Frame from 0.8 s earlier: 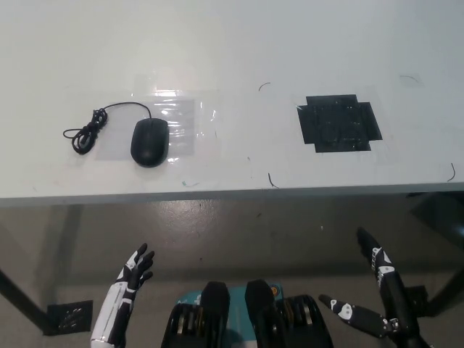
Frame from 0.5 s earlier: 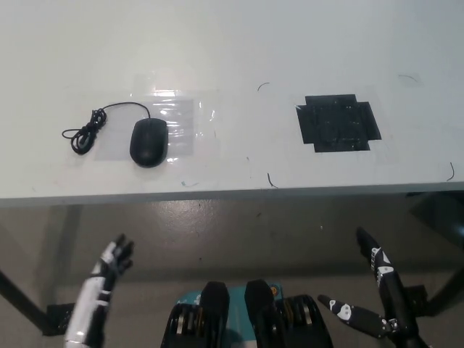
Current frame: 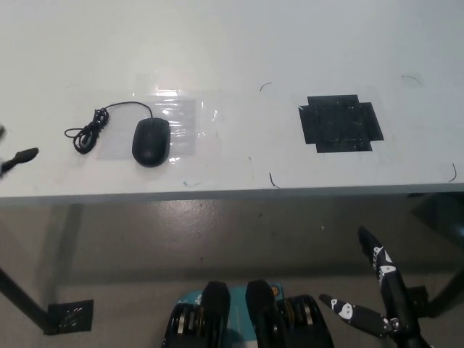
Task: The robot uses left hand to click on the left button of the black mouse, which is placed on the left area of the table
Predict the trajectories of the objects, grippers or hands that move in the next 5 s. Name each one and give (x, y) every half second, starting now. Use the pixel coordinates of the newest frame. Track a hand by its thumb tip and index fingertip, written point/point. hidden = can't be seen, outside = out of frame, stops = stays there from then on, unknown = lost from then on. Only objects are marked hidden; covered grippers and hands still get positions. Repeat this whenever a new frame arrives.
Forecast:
left robot hand: (38, 150)/(4, 128) outside outside (63, 1)/(93, 38) (96, 10)/(109, 45) (161, 53)/(144, 94) (164, 78)/(140, 115) (161, 82)/(135, 116) (173, 77)/(147, 109) (174, 77)/(147, 109) (175, 86)/(148, 116)
right robot hand: (320, 296)/(361, 227) (321, 295)/(361, 229) (322, 295)/(362, 230) (321, 295)/(361, 229) (320, 289)/(360, 223) (321, 282)/(361, 215) (322, 281)/(363, 212) (322, 279)/(363, 210) (321, 275)/(363, 205) stops

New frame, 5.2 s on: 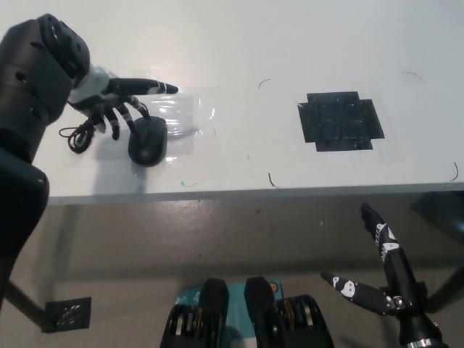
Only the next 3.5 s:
left robot hand: (178, 90)/(149, 119) (186, 100)/(152, 123) (185, 78)/(164, 113) (169, 15)/(177, 22) (159, 145)/(187, 186) outside (167, 328)/(183, 281) (150, 297)/(166, 264)
right robot hand: (321, 273)/(363, 203) (321, 273)/(364, 202) (321, 274)/(364, 203) (323, 285)/(364, 214) (325, 300)/(365, 232) (326, 311)/(365, 244) (325, 314)/(364, 248) (324, 309)/(362, 242)

